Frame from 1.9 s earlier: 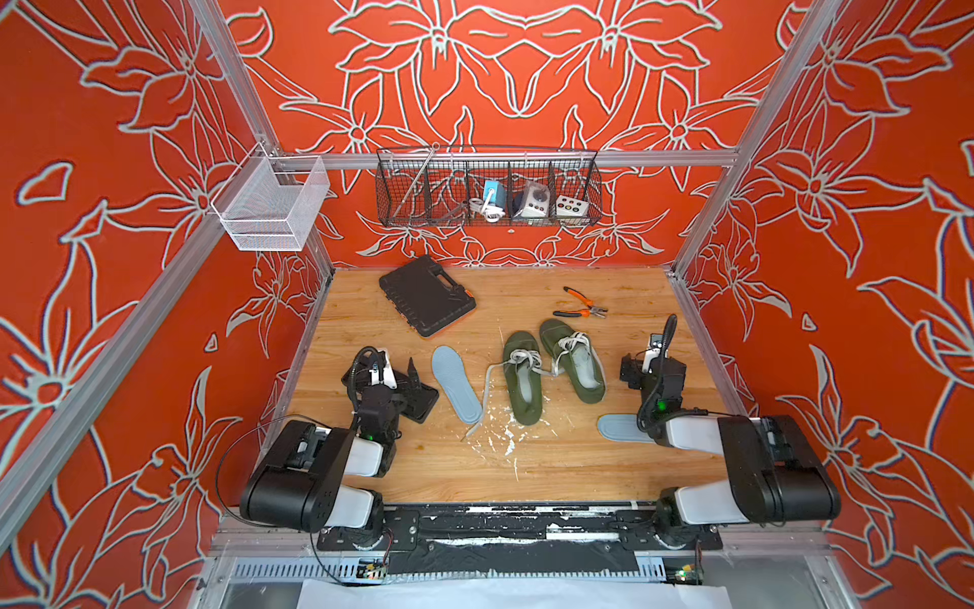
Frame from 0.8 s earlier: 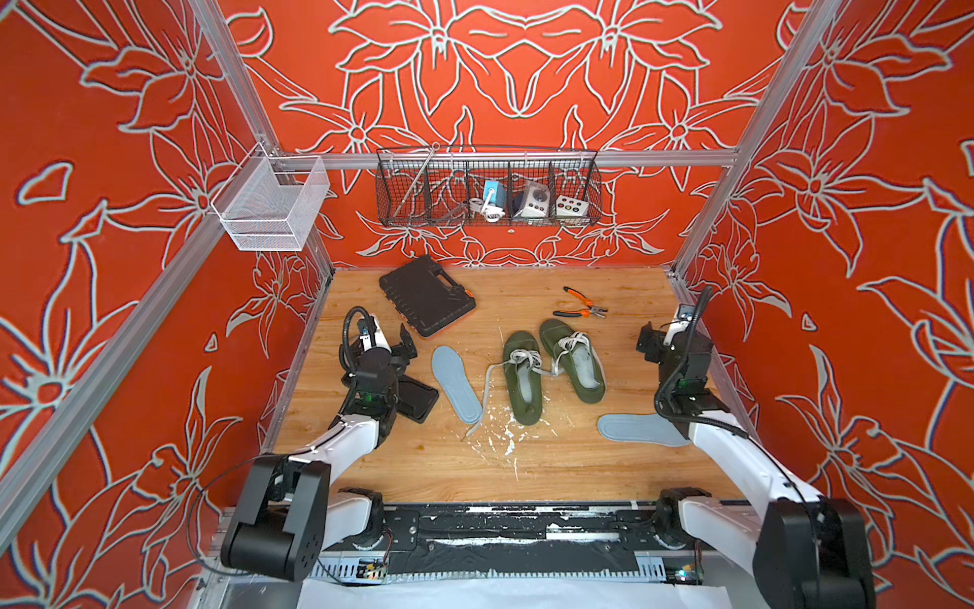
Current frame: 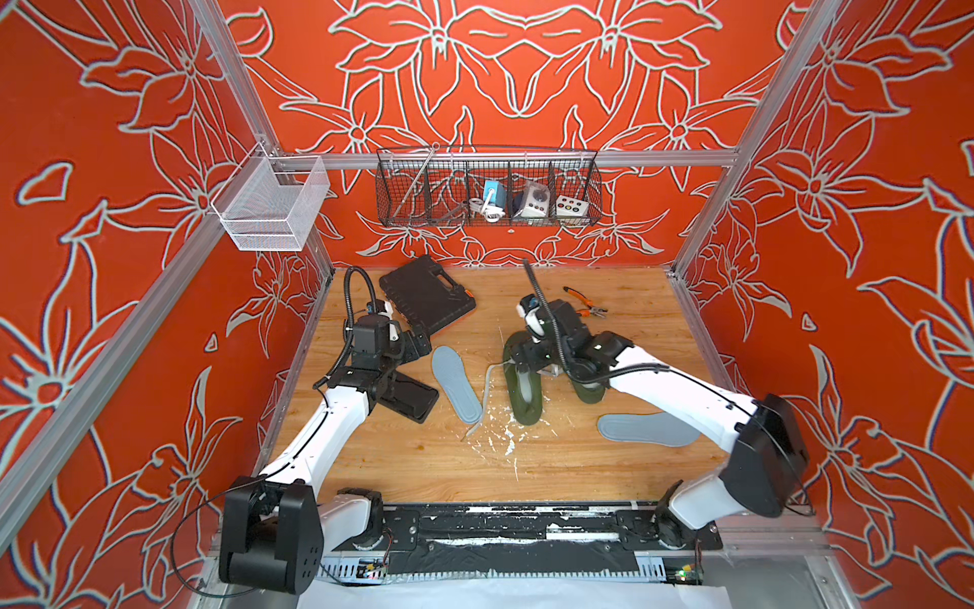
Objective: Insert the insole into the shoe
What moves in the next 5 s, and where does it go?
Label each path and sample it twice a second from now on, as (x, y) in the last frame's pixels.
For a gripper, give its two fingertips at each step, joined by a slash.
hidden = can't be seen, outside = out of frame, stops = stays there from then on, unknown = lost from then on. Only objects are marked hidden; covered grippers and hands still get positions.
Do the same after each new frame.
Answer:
grey-blue insole: (457, 384) (457, 384) (457, 384) (455, 385) (470, 360) (494, 364) (503, 366) (509, 365) (513, 365) (513, 367) (543, 359)
left gripper: (420, 324)/(431, 347) (425, 347)/(431, 364) (429, 350)/(430, 367) (435, 352)/(431, 368) (448, 340)/(441, 360) (478, 340)/(468, 359) (492, 341)/(480, 359) (494, 342)/(481, 359) (495, 344)/(482, 359) (496, 347)/(484, 361) (501, 331)/(493, 347)
right gripper: (513, 362)/(519, 343) (475, 378)/(473, 361) (469, 384)/(466, 369) (466, 390)/(463, 379) (485, 364)/(482, 356) (507, 367)/(504, 360) (514, 370)/(509, 364) (519, 374)/(514, 368) (498, 382)/(493, 376) (502, 375)/(497, 368) (534, 367)/(531, 359)

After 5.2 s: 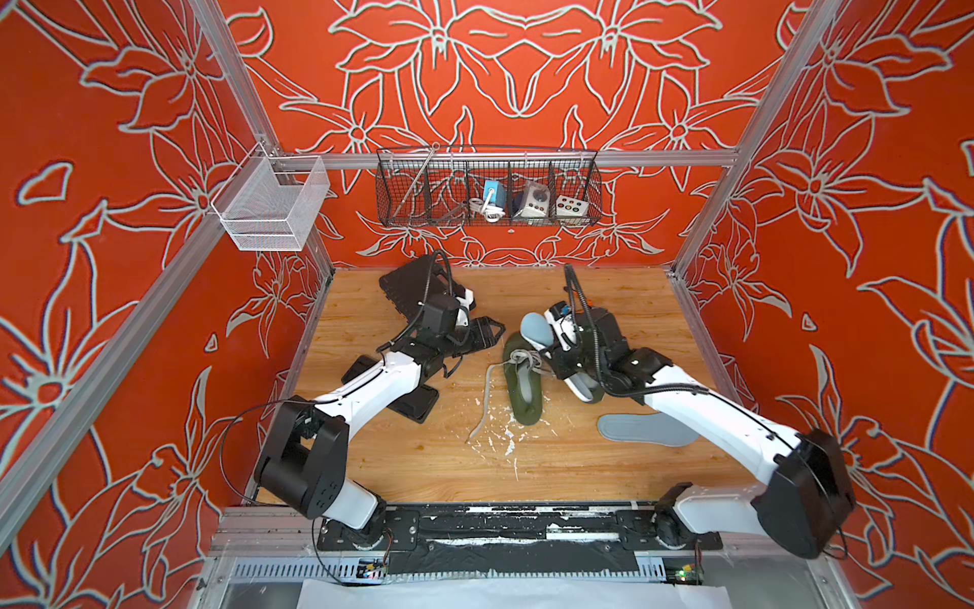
grey-blue insole: (555, 356) (596, 361) (609, 363) (610, 364) (610, 364) (611, 365) (614, 370) (614, 374) (593, 382) (578, 384) (571, 387)
left gripper: (504, 324)/(496, 341) (529, 354)/(513, 372) (538, 368)/(521, 384) (538, 369)/(523, 383) (539, 366)/(525, 378) (540, 361)/(527, 372) (536, 355)/(525, 362) (521, 356)/(512, 360) (521, 360)/(513, 366) stops
right gripper: (548, 364)/(545, 356) (588, 364)/(584, 356) (599, 364)/(596, 356) (600, 364)/(597, 356) (601, 364)/(598, 356) (601, 365)/(598, 357) (603, 371)/(600, 363) (602, 377)/(599, 370) (583, 389)/(579, 383) (567, 391)/(562, 385) (557, 394)/(552, 388)

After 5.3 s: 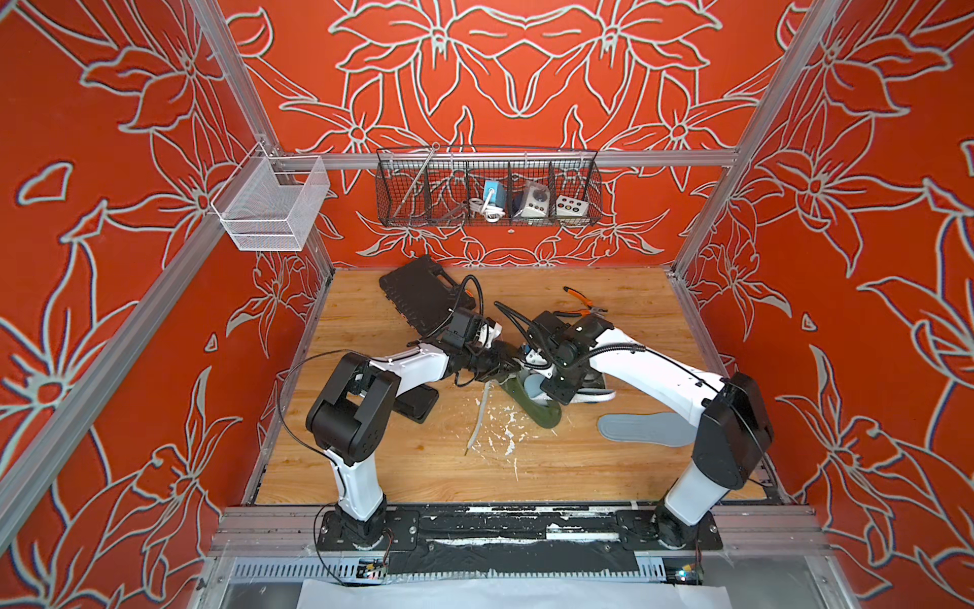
grey-blue insole: (566, 390) (563, 390) (560, 390) (558, 394) (557, 399) (555, 404) (556, 408) (563, 409) (563, 413) (559, 405) (555, 399)
right gripper: (551, 396)/(546, 390) (546, 397)/(541, 391) (541, 399)/(536, 393) (539, 400)/(535, 394) (541, 403)/(537, 397) (543, 407)/(539, 401) (547, 409)/(543, 403) (555, 412)/(550, 406) (555, 417)/(551, 411) (549, 411)/(545, 405) (545, 412)/(541, 406)

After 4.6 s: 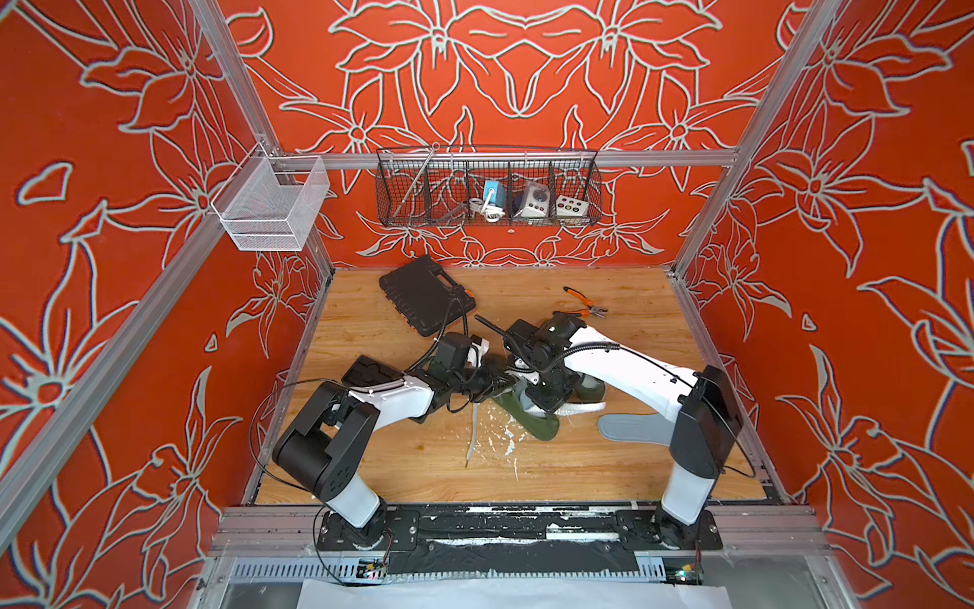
grey-blue insole: (558, 403) (554, 397) (554, 402) (552, 408) (548, 412) (545, 412) (540, 410) (538, 410) (545, 416) stops
right gripper: (548, 410)/(543, 403) (545, 413)/(540, 407) (542, 417)/(537, 411) (541, 419)/(537, 413) (540, 419)/(536, 413) (537, 419)/(532, 413) (534, 420)/(529, 414) (531, 418)/(526, 411) (533, 427)/(524, 415) (541, 437)/(530, 423) (551, 436)/(540, 421)

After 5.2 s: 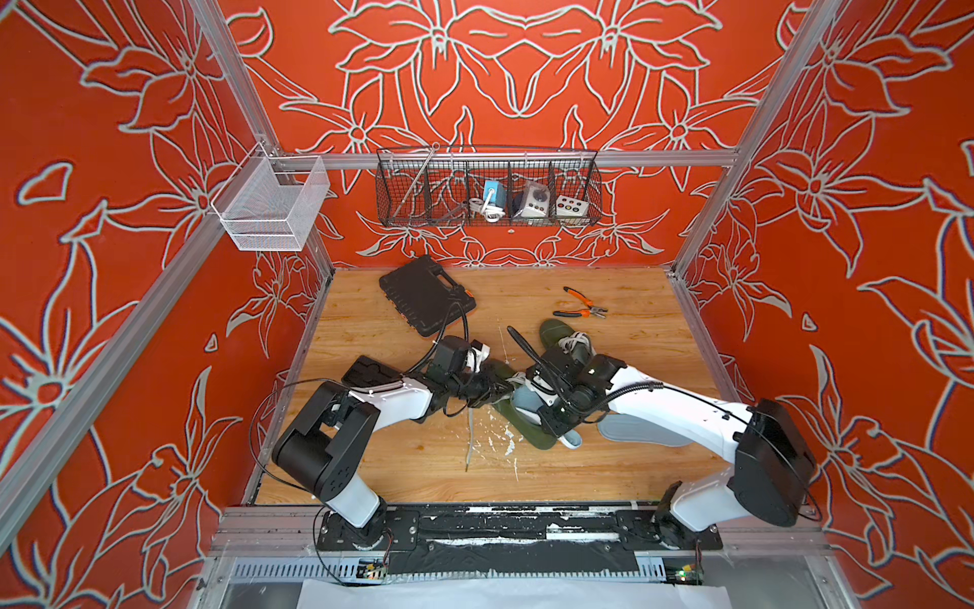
grey-blue insole: (545, 416) (541, 411) (534, 403) stops
right gripper: (554, 435)/(543, 420) (548, 430)/(538, 417) (539, 422)/(530, 411) (539, 427)/(530, 416) (546, 434)/(537, 423) (549, 434)/(540, 424) (548, 431)/(539, 421) (542, 428)/(533, 417) (539, 428)/(532, 418) (549, 429)/(541, 417) (553, 426)/(544, 414)

